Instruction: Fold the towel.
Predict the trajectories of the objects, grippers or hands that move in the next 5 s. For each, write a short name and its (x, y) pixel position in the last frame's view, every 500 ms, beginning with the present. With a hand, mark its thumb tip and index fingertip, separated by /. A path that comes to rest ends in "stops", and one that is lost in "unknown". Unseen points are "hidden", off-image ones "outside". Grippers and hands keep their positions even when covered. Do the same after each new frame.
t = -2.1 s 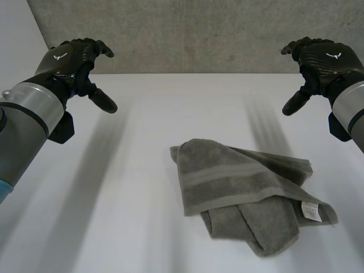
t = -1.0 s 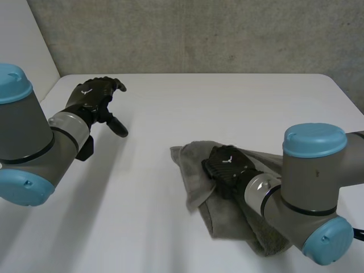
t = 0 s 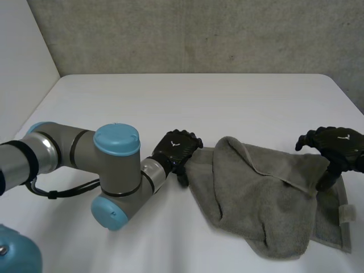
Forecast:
gray towel: (267, 195) (255, 194) (205, 189) (196, 189) (202, 184) (219, 185) (219, 187) (219, 187) (217, 189) (218, 187) (220, 185)
left hand: (185, 184)/(201, 146) (170, 174)/(178, 159) (114, 173)/(122, 158) (112, 194)/(123, 167) (121, 179)/(133, 143) (145, 184)/(159, 151) (152, 191)/(167, 156) (133, 200)/(150, 159) (118, 212)/(139, 167) (118, 210)/(138, 166) (124, 206)/(142, 166)
right hand: (319, 188)/(297, 149) (302, 196)/(279, 156) (263, 197)/(240, 158) (222, 187)/(203, 154) (254, 156)/(242, 140) (299, 183)/(281, 159) (255, 200)/(233, 175) (229, 211)/(207, 196) (232, 214)/(200, 188) (233, 193)/(209, 171) (232, 171)/(218, 155)

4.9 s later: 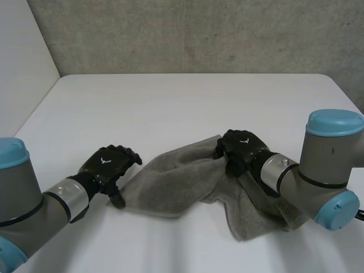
gray towel: (219, 185) (223, 185) (229, 180) (234, 176) (233, 179) (229, 175) (213, 157) (187, 88) (187, 130) (194, 147) (196, 147)
left hand: (121, 206)/(140, 163) (136, 205)/(151, 177) (140, 191)/(150, 174) (123, 164)/(131, 149) (120, 160)/(126, 149) (117, 159)/(123, 148) (107, 149)/(112, 137) (88, 94)/(93, 79) (99, 145)/(104, 131) (111, 159)/(117, 146) (115, 158)/(121, 145)
right hand: (232, 172)/(218, 155) (230, 170)/(218, 153) (231, 159)/(221, 141) (250, 169)/(239, 146) (265, 211)/(242, 180) (257, 220)/(237, 198) (256, 178)/(240, 161) (253, 91)/(235, 74) (258, 148)/(241, 134) (281, 178)/(257, 139) (282, 184)/(272, 133)

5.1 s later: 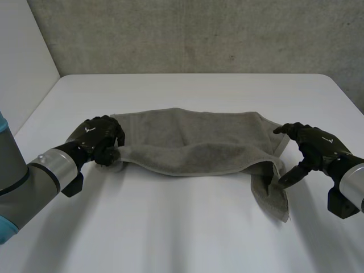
left hand: (115, 158)/(121, 145) (117, 157)/(123, 145) (110, 155)/(116, 143) (106, 162)/(110, 135) (102, 169)/(104, 127) (106, 181)/(118, 131) (108, 205)/(124, 164) (107, 180)/(117, 163) (102, 169)/(110, 152) (98, 171)/(106, 155) (82, 159)/(88, 147)
right hand: (281, 184)/(275, 132) (268, 192)/(271, 145) (274, 203)/(272, 158) (274, 185)/(267, 153) (275, 166)/(263, 148) (274, 170)/(262, 150) (274, 170)/(262, 151) (275, 171)/(262, 152) (278, 170)/(265, 151) (286, 175)/(271, 156) (288, 189)/(280, 168)

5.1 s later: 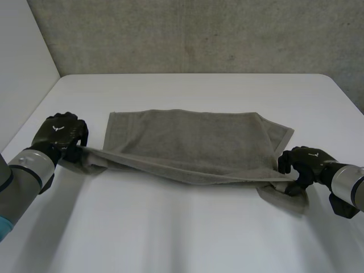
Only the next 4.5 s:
gray towel: (191, 150) (191, 150) (190, 109) (188, 81) (192, 132) (195, 147) (196, 143) stops
left hand: (78, 156)/(84, 144) (82, 160)/(89, 150) (82, 117)/(88, 103) (78, 82)/(83, 65) (65, 125)/(72, 108) (78, 137)/(86, 122) (98, 130)/(104, 117) (105, 130)/(113, 106) (93, 134)/(103, 91) (98, 167)/(109, 123)
right hand: (288, 192)/(282, 171) (307, 163)/(292, 150) (308, 111)/(294, 95) (307, 77)/(295, 57) (318, 128)/(307, 114) (313, 133)/(300, 119) (287, 124)/(276, 110) (288, 126)/(278, 109) (299, 121)/(284, 76) (300, 167)/(287, 140)

